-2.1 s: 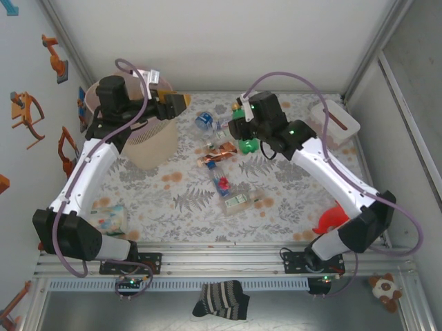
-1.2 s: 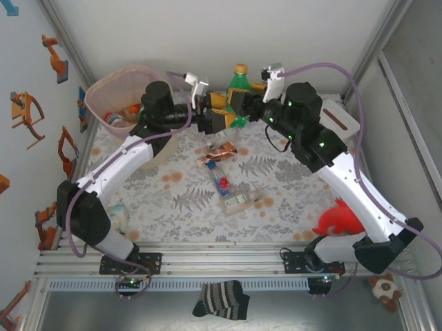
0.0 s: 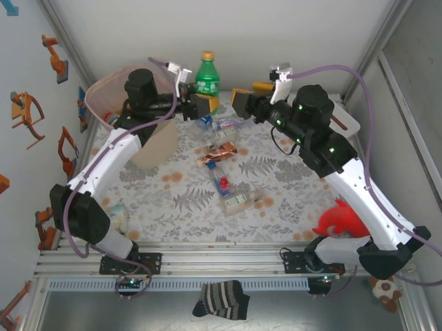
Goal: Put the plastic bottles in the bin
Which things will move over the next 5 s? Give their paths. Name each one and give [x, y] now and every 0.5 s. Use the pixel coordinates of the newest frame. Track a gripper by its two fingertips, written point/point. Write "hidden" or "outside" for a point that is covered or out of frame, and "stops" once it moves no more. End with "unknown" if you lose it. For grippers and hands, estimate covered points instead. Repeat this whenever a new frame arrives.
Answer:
green bottle with yellow cap: [207, 84] [154, 81] [132, 86] [131, 97] [130, 109] stops
robot's left gripper: [215, 95]/[218, 104] [155, 85]/[171, 84] [121, 98]/[136, 90] [113, 114]/[126, 105] [111, 117]/[128, 103] [109, 111]/[126, 96] [124, 116]/[130, 110] [125, 114]/[131, 108] [124, 105]/[132, 96] [118, 108]/[128, 96] [116, 107]/[125, 95]
robot's right gripper: [234, 91]/[252, 86] [234, 93]/[252, 88] [234, 95]/[252, 90] [235, 96]/[253, 91] [238, 98]/[256, 93] [238, 103]/[256, 99] [242, 113]/[260, 109] [247, 120]/[265, 117] [236, 171]/[248, 156] [245, 200]/[244, 182] [246, 211]/[242, 195]

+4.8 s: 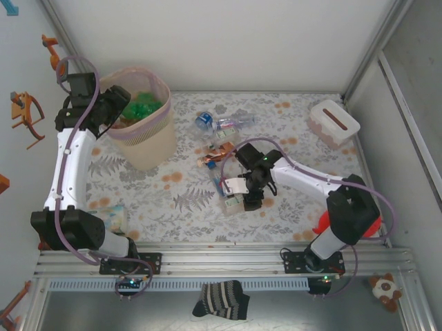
clear bottle with white-green label: [242, 201] [242, 201] [244, 195] [242, 182] [238, 164] [233, 147] [230, 140] [228, 139] [199, 110] [167, 93] [147, 95]
robot's left gripper: [117, 107]/[126, 96] [115, 107]/[124, 95] [118, 106]/[127, 94] [138, 96]/[152, 87] [192, 116]/[202, 122] [217, 139]/[221, 152] [229, 151]/[232, 162] [223, 149]/[226, 159] [196, 119]/[204, 128] [140, 89]/[155, 88] [137, 96]/[149, 88]
robot's right gripper: [245, 207]/[241, 190] [243, 210]/[240, 196] [243, 206]/[241, 193] [247, 182]/[246, 168] [242, 153]/[241, 139] [236, 147]/[233, 135] [234, 147]/[230, 135] [238, 154]/[232, 132] [247, 161]/[245, 136] [247, 167]/[244, 143] [245, 170]/[241, 146]

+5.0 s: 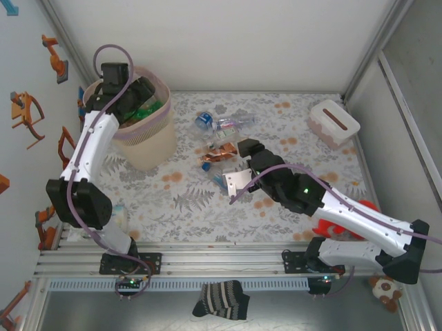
clear bottle with white-green label: [146, 95] [146, 98] [142, 97] [142, 99] hidden [136, 99] hidden hidden hidden hidden hidden
clear bottle with blue cap and red flower label: [220, 177] [220, 177] [220, 177] [220, 177] [220, 177] [220, 177] [220, 177] [220, 175] [219, 169] [218, 162] [220, 145]
robot's left gripper: [138, 96]/[149, 87] [137, 95]/[150, 81] [127, 84]/[139, 73] [150, 89]/[153, 86] [147, 94]/[149, 92] [139, 80]/[144, 76] [140, 92]/[146, 88] [137, 93]/[145, 88] [137, 92]/[145, 87] [138, 91]/[147, 86] [164, 90]/[173, 91]
robot's right gripper: [245, 170]/[241, 146] [245, 172]/[241, 148] [245, 172]/[240, 148] [242, 172]/[239, 148] [236, 168]/[239, 142] [227, 137]/[251, 121] [219, 151]/[237, 140] [210, 176]/[224, 166] [210, 179]/[221, 170] [210, 174]/[219, 166] [212, 137]/[223, 131]

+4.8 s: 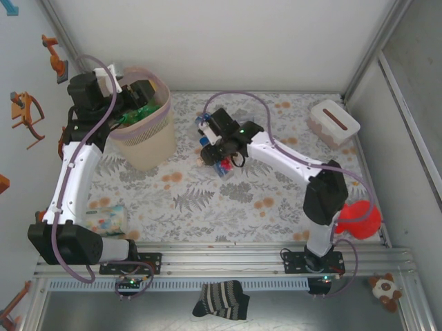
clear bottle with blue cap and red flower label: [217, 159] [223, 130] [230, 102] [228, 95] [225, 94] [208, 88] [152, 77] hidden [142, 93] [147, 99] [146, 108]
brown coffee bottle: [218, 156] [219, 160] [220, 163] [220, 167] [220, 171] [220, 174] [221, 168] [220, 172] [220, 173] [221, 168] [220, 172]
robot's left gripper: [147, 89]/[155, 86] [185, 94]/[192, 99] [219, 109]/[220, 123] [236, 108]/[234, 126] [237, 111]/[234, 123] [219, 100]/[219, 108] [157, 83]/[168, 85] [118, 95]/[130, 89] [141, 105]/[153, 106] [140, 106]/[150, 113] [123, 108]/[137, 122]
robot's right gripper: [207, 157]/[217, 150] [222, 111]/[235, 107] [225, 92]/[238, 89] [217, 91]/[227, 87] [215, 93]/[228, 86] [224, 93]/[242, 84] [229, 97]/[248, 87] [229, 97]/[249, 87] [230, 98]/[250, 89] [229, 100]/[249, 91] [226, 98]/[246, 89]

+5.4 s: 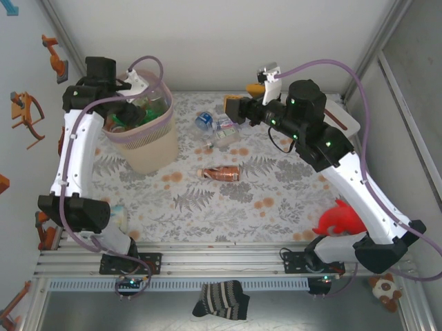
brown coffee bottle: [220, 173] [221, 170] [221, 171] [220, 172] [221, 170] [221, 170] [220, 172] [220, 173] [218, 174] [220, 137] [225, 98]
robot's left gripper: [122, 97]/[139, 113] [149, 95]/[153, 97] [160, 95]/[160, 95] [161, 99]/[161, 99] [150, 94]/[152, 95] [149, 102]/[152, 103] [151, 100]/[155, 102] [152, 99]/[157, 101] [152, 91]/[158, 93] [170, 85]/[179, 87] [195, 85]/[203, 94]
robot's right gripper: [226, 98]/[246, 89] [227, 98]/[247, 90] [229, 102]/[249, 94] [230, 105]/[251, 97] [224, 129]/[242, 116] [224, 163]/[231, 145] [229, 180]/[232, 162] [228, 184]/[230, 170] [227, 183]/[229, 172] [226, 152]/[232, 141] [223, 116]/[233, 105]

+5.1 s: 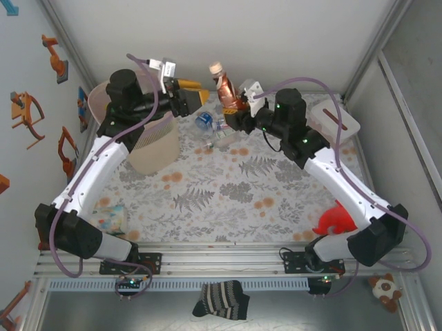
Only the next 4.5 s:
brown coffee bottle: [227, 90] [224, 86] [222, 85] [223, 87] [225, 88] [191, 78] [157, 87] [138, 102] [139, 111] [140, 112]
robot's left gripper: [201, 86]/[208, 96] [226, 94]/[230, 107] [230, 94]/[233, 106] [232, 96]/[234, 106] [233, 97]/[235, 106] [200, 83]/[206, 88] [141, 88]/[152, 91] [135, 109]/[145, 114] [127, 108]/[143, 116] [140, 91]/[148, 93]
robot's right gripper: [223, 110]/[234, 99] [219, 106]/[229, 94] [218, 110]/[226, 98] [220, 111]/[228, 100] [220, 114]/[231, 101] [230, 122]/[245, 105] [229, 126]/[244, 109] [225, 128]/[239, 110] stops

